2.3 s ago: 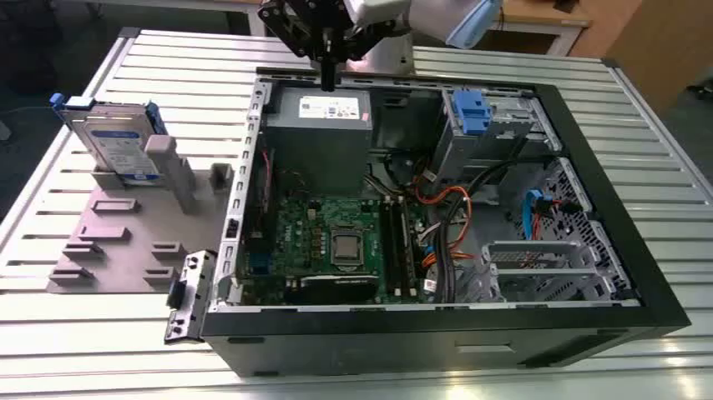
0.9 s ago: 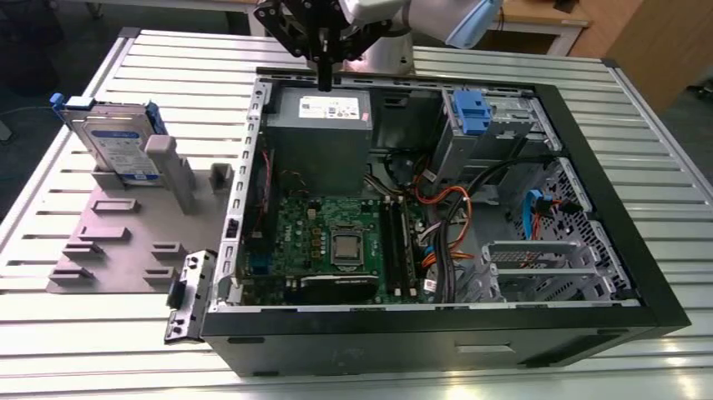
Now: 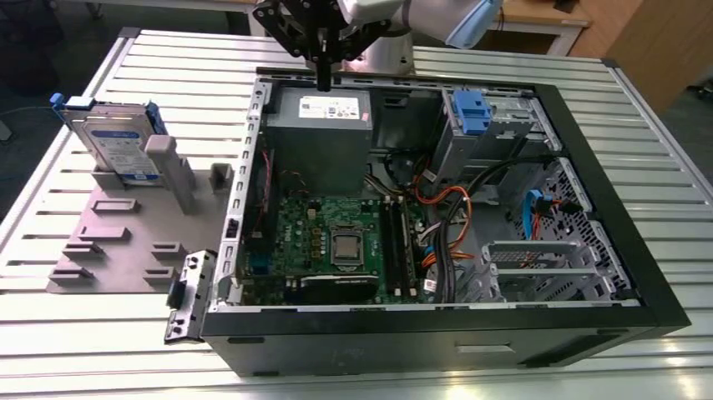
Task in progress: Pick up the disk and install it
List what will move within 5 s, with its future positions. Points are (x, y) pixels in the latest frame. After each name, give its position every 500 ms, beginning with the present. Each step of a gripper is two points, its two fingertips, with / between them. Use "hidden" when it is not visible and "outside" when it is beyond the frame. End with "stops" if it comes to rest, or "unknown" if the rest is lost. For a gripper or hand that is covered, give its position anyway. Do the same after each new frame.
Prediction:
black robot gripper: (321, 90)/(328, 90) (317, 91)/(324, 91) (310, 92)/(316, 92) (300, 93)/(307, 93) (294, 94)/(300, 94) (287, 94)/(294, 94) (281, 94)/(288, 94) (275, 94)/(281, 94) (269, 94)/(275, 94) (262, 94)/(269, 94) (256, 94)/(262, 94)

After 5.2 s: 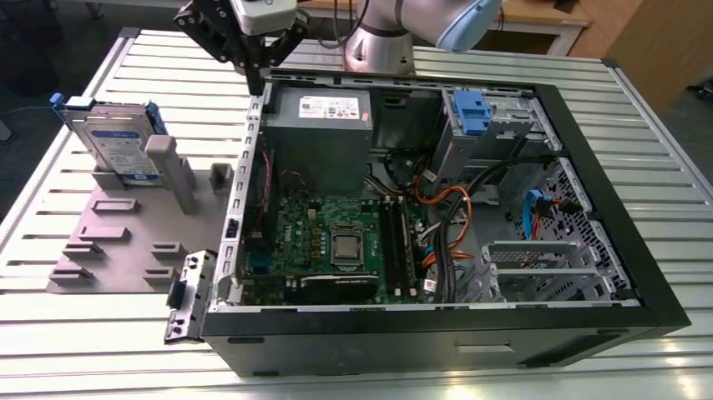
black robot gripper: (253, 94)/(260, 94) (247, 95)/(254, 95) (241, 95)/(248, 95) (235, 96)/(242, 96) (235, 96)/(242, 96) (233, 96)/(239, 96) (228, 96)/(235, 96) (222, 96)/(229, 96) (216, 96)/(222, 96) (209, 97)/(216, 97) (202, 96)/(209, 96)

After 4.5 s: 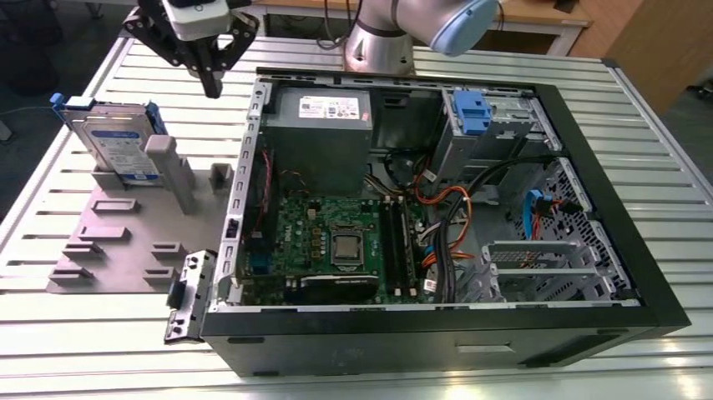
black robot gripper: (209, 97)/(216, 97) (202, 96)/(209, 96) (194, 95)/(201, 95) (187, 95)/(194, 95) (178, 94)/(185, 94) (169, 94)/(175, 94) (159, 94)/(166, 94) (149, 94)/(156, 94) (139, 94)/(146, 94) (131, 94)/(138, 94) (124, 94)/(131, 94)

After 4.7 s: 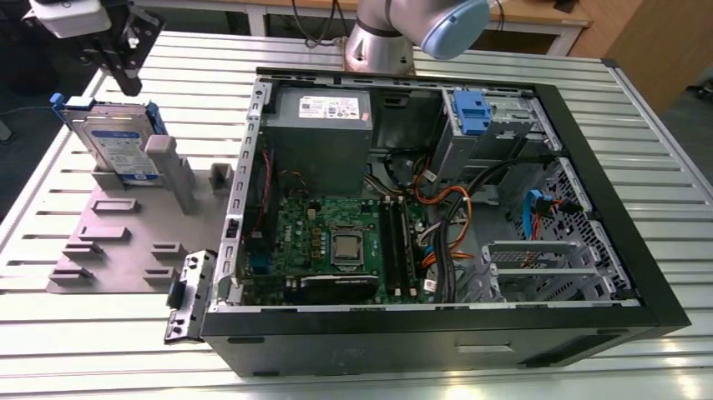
black robot gripper: (128, 94)/(135, 94) (122, 94)/(129, 94) (116, 95)/(123, 95) (111, 96)/(117, 96) (107, 97)/(113, 97) (103, 100)/(109, 100) (100, 101)/(107, 101) stops

